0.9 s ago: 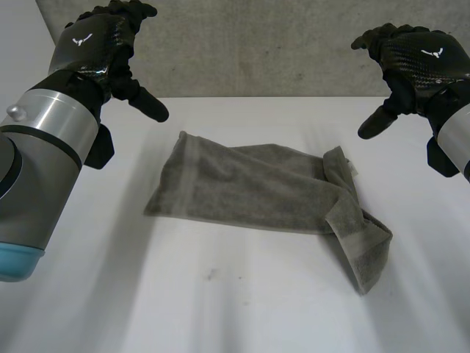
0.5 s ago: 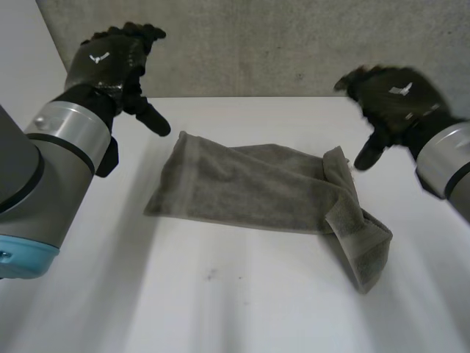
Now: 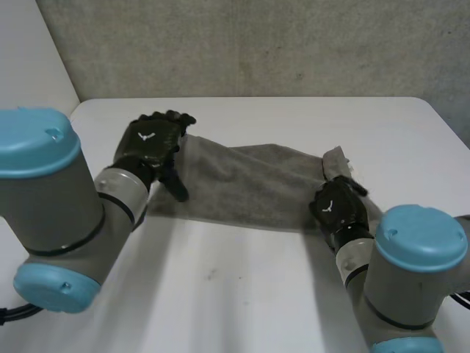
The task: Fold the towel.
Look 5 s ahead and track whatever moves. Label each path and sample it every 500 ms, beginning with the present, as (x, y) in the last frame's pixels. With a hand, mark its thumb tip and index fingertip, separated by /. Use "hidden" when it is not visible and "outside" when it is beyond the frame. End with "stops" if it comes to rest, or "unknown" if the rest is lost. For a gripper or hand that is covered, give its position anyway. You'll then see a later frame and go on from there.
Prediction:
gray towel: (273, 196) (281, 164) (288, 178) (290, 174) (286, 144) (278, 134) (265, 155) (252, 177) (254, 173) (260, 166) (267, 137)
left robot hand: (184, 197)/(193, 121) (211, 225)/(226, 146) (226, 237)/(237, 169) (224, 209)/(231, 155) (195, 119)/(200, 83) (175, 87)/(179, 63) (166, 144)/(172, 120) (158, 200)/(166, 176) (155, 203)/(164, 179) (131, 194)/(140, 165) (95, 149)/(109, 114)
right robot hand: (325, 227)/(314, 207) (342, 151)/(321, 105) (355, 151)/(336, 118) (364, 132)/(347, 105) (366, 86)/(352, 56) (369, 88)/(357, 53) (374, 159)/(362, 122) (380, 231)/(367, 191) (396, 210)/(386, 187) (431, 181)/(421, 156) (467, 135)/(454, 103)

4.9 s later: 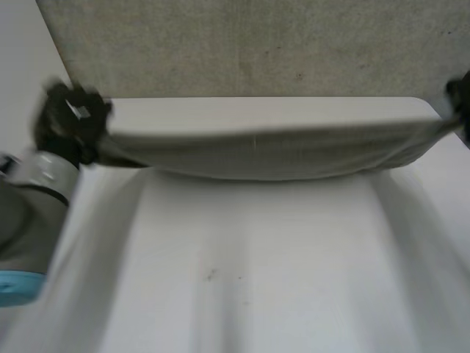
gray towel: (270, 149) (254, 90) (238, 30) (244, 139) (257, 196) (258, 202) (256, 201) (265, 202) (289, 202) (266, 212) (246, 209)
left robot hand: (95, 149)/(109, 114) outside outside (128, 194)/(138, 166) (89, 222)/(108, 192) (93, 227)/(113, 183) (111, 223)/(129, 164) (124, 222)/(141, 156) (125, 213)/(138, 144) (135, 213)/(149, 142) (149, 202)/(164, 129)
right robot hand: (467, 135)/(454, 103) outside outside (383, 200)/(365, 174) (444, 219)/(413, 187) (436, 226)/(404, 184) (406, 229)/(379, 175) (408, 224)/(391, 188) (347, 163)/(326, 136) (305, 208)/(285, 170) (266, 208)/(244, 174)

